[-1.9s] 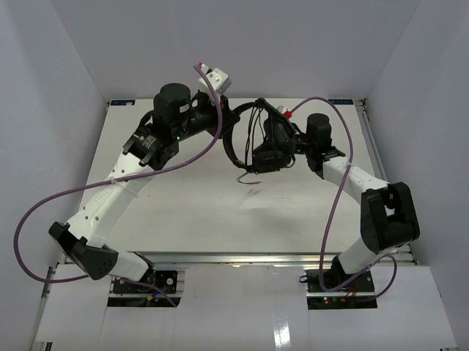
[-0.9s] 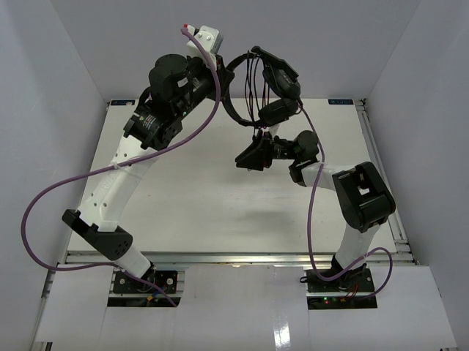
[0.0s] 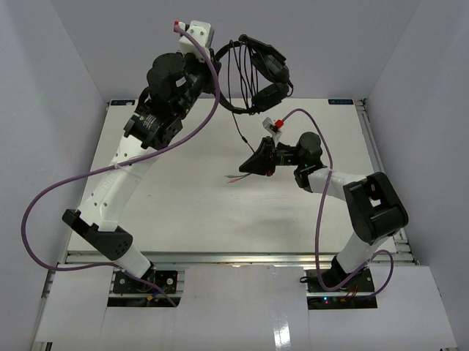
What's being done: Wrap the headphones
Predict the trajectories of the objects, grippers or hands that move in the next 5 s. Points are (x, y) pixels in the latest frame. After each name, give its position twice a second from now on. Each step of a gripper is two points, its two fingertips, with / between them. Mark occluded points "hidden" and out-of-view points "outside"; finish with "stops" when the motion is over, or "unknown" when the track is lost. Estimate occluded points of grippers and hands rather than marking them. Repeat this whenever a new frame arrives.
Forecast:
black wired headphones: (254, 76) (241, 84) (228, 92) (227, 115) (241, 153) (250, 170) (249, 178) (249, 183) (249, 185) stops
robot's left gripper: (215, 61)/(219, 62) (199, 77)/(203, 78) (190, 84)/(194, 84) (198, 110)/(201, 110) (218, 151)/(220, 151) (230, 159)/(232, 160) (232, 167)/(234, 168) (230, 171)/(232, 172) (229, 174)/(231, 175) stops
robot's right gripper: (239, 168)/(239, 168) (251, 169)/(251, 169) (264, 167)/(264, 167) (261, 145)/(261, 145) (255, 139)/(255, 139) (251, 144)/(251, 144) (252, 153)/(252, 145) (256, 159)/(256, 140) (257, 159)/(257, 139) (260, 149)/(262, 129) (256, 152)/(259, 134)

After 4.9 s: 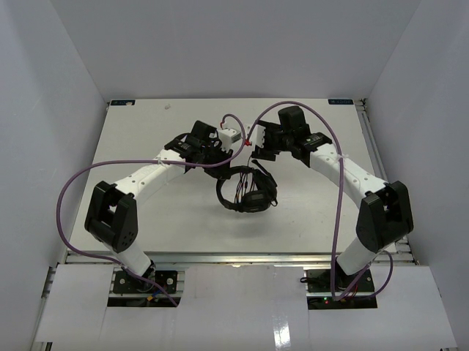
black wired headphones: (247, 189) (249, 184) (251, 184) (252, 184) (252, 182) (252, 181) (253, 179) (254, 178) (253, 174) (251, 166) (239, 156)
robot's left gripper: (228, 176)/(231, 177) (229, 175)/(232, 176) (233, 172)/(236, 174) (234, 171)/(236, 172) (234, 170)/(236, 171) (234, 169)/(237, 170) (236, 165)/(238, 167) (237, 163)/(239, 164) (236, 161)/(238, 162) (232, 155)/(234, 156) (214, 148)/(217, 148)
robot's right gripper: (257, 152)/(259, 133) (260, 152)/(263, 135) (258, 156)/(261, 139) (258, 160)/(261, 143) (261, 164)/(265, 145) (267, 164)/(271, 145) (274, 163)/(279, 144) (280, 170)/(282, 149) (284, 183)/(282, 159) (289, 184)/(291, 161) (296, 182)/(309, 164)

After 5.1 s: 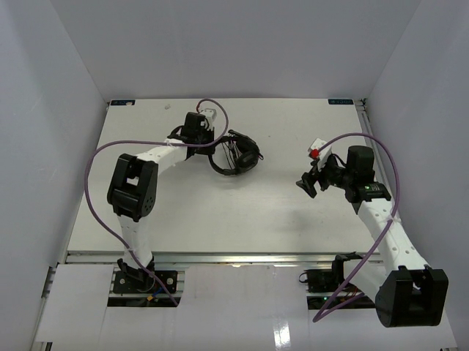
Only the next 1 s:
robot's left gripper: (213, 149)/(215, 150) (201, 153)/(220, 154) (181, 150)/(203, 156)
robot's right gripper: (296, 182)/(310, 164) (297, 183)/(312, 167) (304, 178)/(324, 167)

